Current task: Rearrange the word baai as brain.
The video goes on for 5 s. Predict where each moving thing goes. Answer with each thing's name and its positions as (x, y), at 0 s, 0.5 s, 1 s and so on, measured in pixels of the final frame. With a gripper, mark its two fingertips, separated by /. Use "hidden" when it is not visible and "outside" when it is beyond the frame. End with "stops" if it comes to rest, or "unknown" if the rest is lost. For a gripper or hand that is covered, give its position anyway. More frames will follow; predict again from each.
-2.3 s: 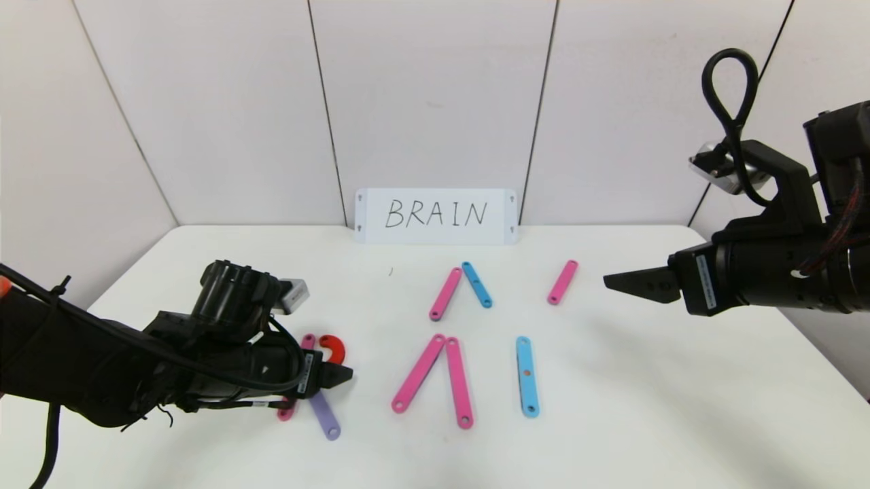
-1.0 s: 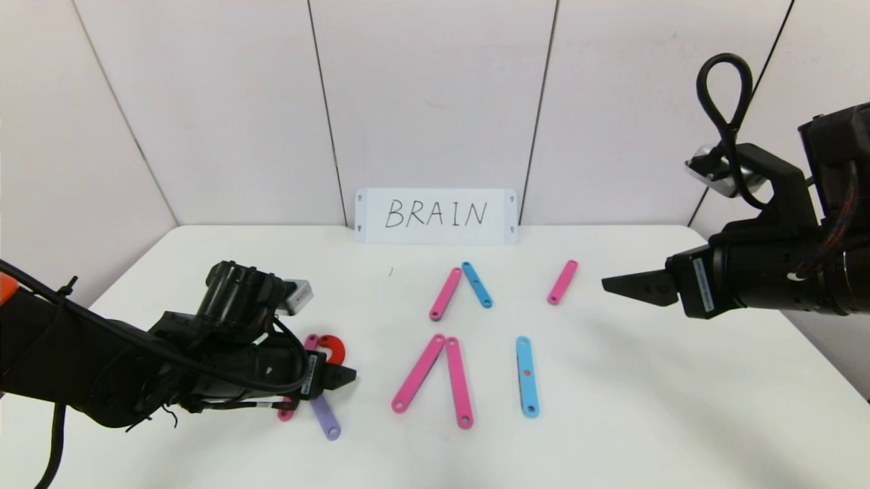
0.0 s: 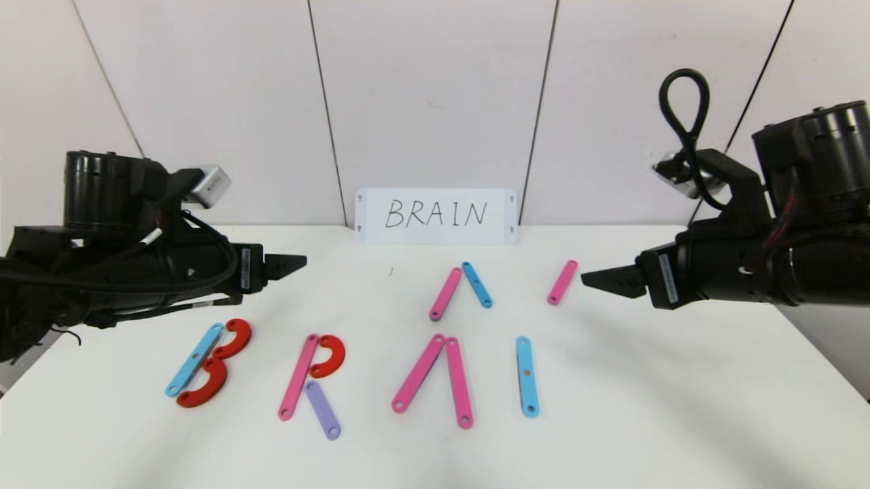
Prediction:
robot's left gripper: (243, 262)/(301, 265) (226, 247)/(282, 247) (212, 240)/(264, 236) (202, 237)/(255, 232) (194, 234)/(245, 228) stops
robot's right gripper: (593, 277)/(653, 260) (524, 237)/(578, 223) (461, 233)/(516, 227) (426, 268)/(483, 264) (419, 287)/(474, 281) (418, 294)/(471, 287) (420, 298)/(472, 292) (422, 297)/(474, 291) (422, 296)/(474, 290) (420, 299)/(472, 293) (429, 298)/(465, 293)

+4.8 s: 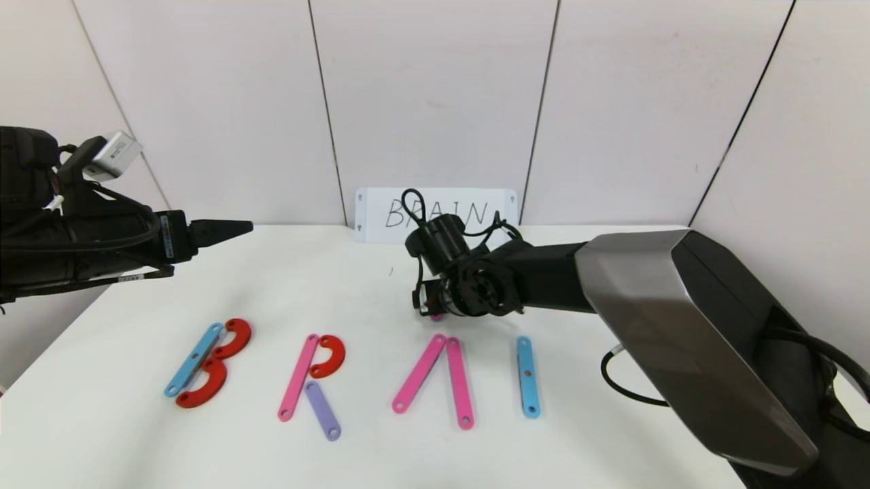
pink strip: (446, 293) (449, 294) (464, 275) (507, 279) (566, 306) (625, 332) (616, 360) (602, 385) (587, 373) stops
robot's right gripper: (422, 297)/(470, 292) (444, 296)/(456, 294) (454, 287)/(462, 286) (503, 225)/(512, 225) (580, 253)/(591, 252) (622, 323)/(635, 323) (598, 364)/(609, 364) (597, 381)/(608, 382) (582, 371)/(593, 371) (577, 369)/(588, 370) (575, 370)/(589, 371)

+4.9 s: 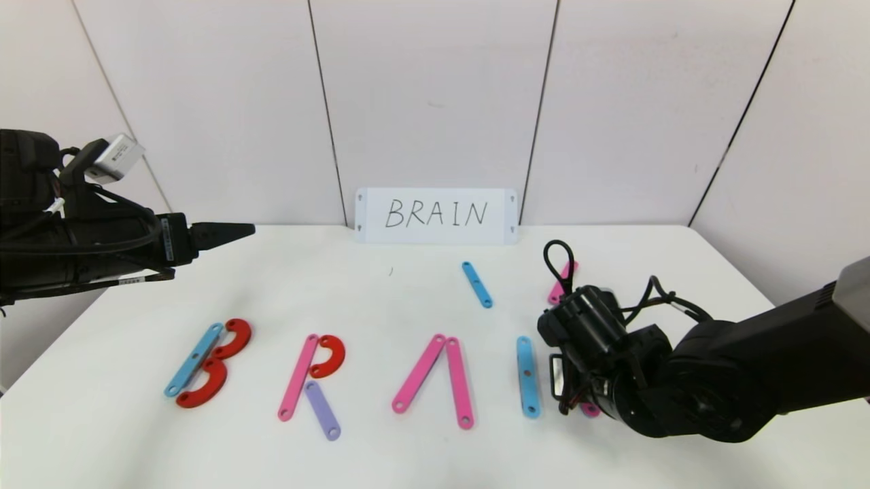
blue strip: (477, 284) (477, 284) (477, 284) (477, 284) (477, 284) (477, 284) (477, 284) (476, 285) (490, 276) (532, 269) (584, 279)
robot's right gripper: (576, 370)/(588, 371) (557, 365)/(608, 367) (538, 284)/(604, 280) (500, 257)/(553, 244) (466, 278)/(514, 264) (461, 285)/(509, 268) (460, 284)/(502, 270) (473, 291)/(483, 288) (483, 291)/(489, 289) (519, 248)/(527, 245) (578, 270)/(587, 268)

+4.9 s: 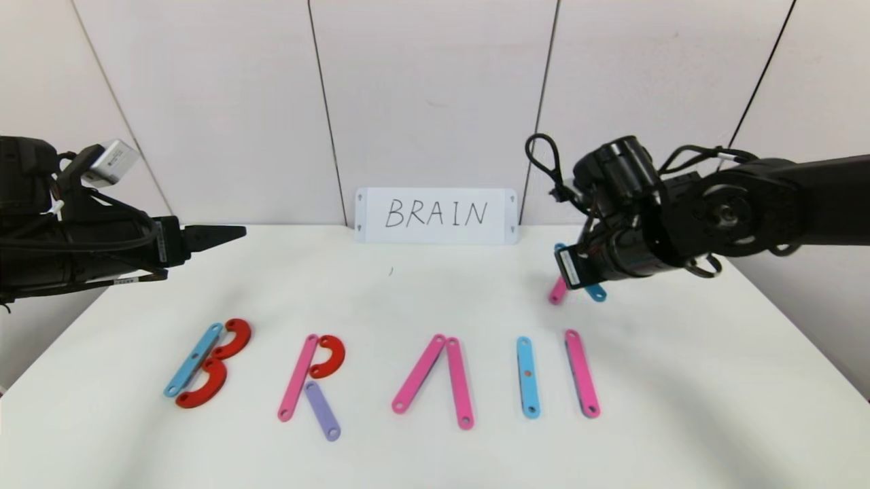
blue strip: (580, 273) (608, 320) (617, 378) (629, 371) (622, 369) (616, 375) stops
robot's right gripper: (570, 263)/(579, 260) (603, 311)/(612, 309) (610, 369)/(619, 366) (623, 367)/(632, 365) (617, 364)/(625, 361) (610, 371)/(619, 368) (609, 371)/(618, 368) (603, 375)/(629, 365) (608, 366)/(666, 344) (611, 318)/(672, 299) (562, 267)/(622, 266)

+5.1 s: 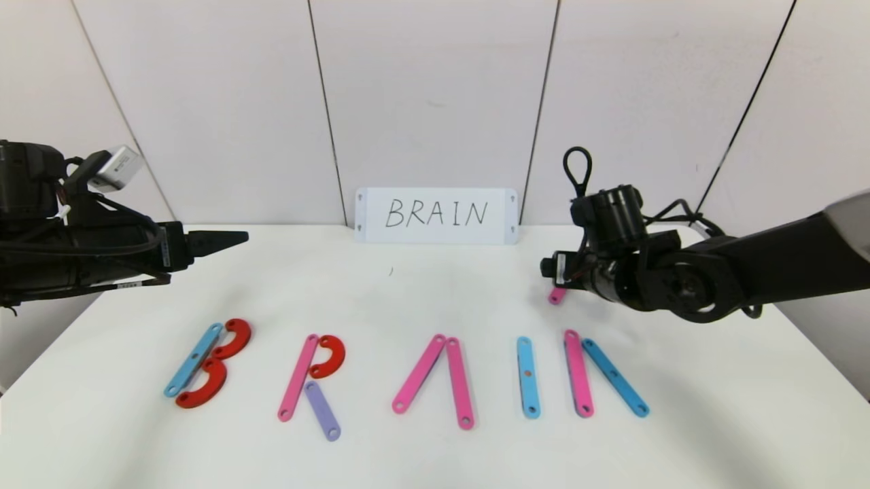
pink strip: (563, 283) (563, 283) (563, 283) (563, 283) (563, 283) (569, 284) (587, 277) (635, 280) (672, 314) (665, 345) (651, 355)
robot's right gripper: (552, 266)/(612, 270) (538, 274)/(595, 283) (538, 274)/(593, 284) (542, 274)/(595, 285) (541, 277)/(593, 288) (559, 283)/(579, 287) (574, 282)/(583, 283) (627, 268)/(637, 268) (674, 320)/(685, 320) (660, 347)/(671, 347) (639, 351)/(649, 351)

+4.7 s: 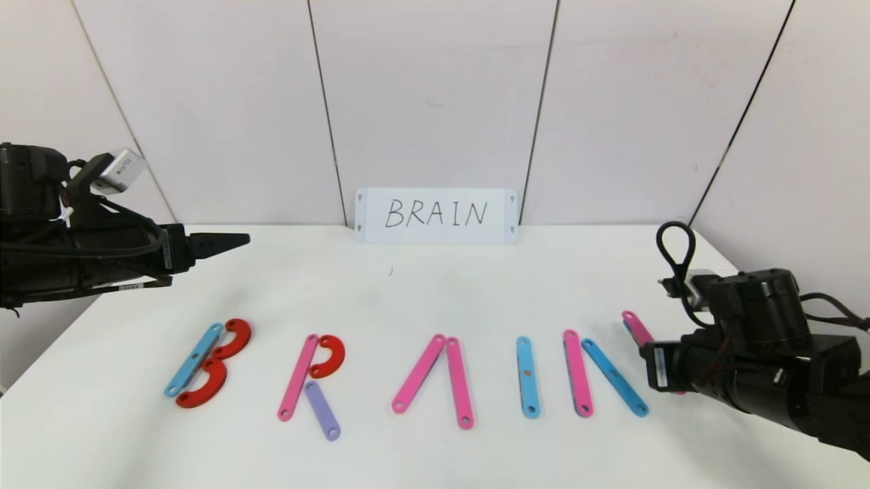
pink strip: (655, 353) (648, 357) (649, 354) (643, 349) (640, 351) stops
robot's right gripper: (650, 351)/(661, 350) (639, 357)/(648, 356) (644, 353)/(654, 353) (637, 349)/(647, 348) (635, 350)/(644, 350) (632, 354)/(641, 354) (631, 357)/(641, 356) (618, 354)/(655, 352) (614, 337)/(680, 337) (628, 305)/(699, 306) (651, 313)/(726, 316)

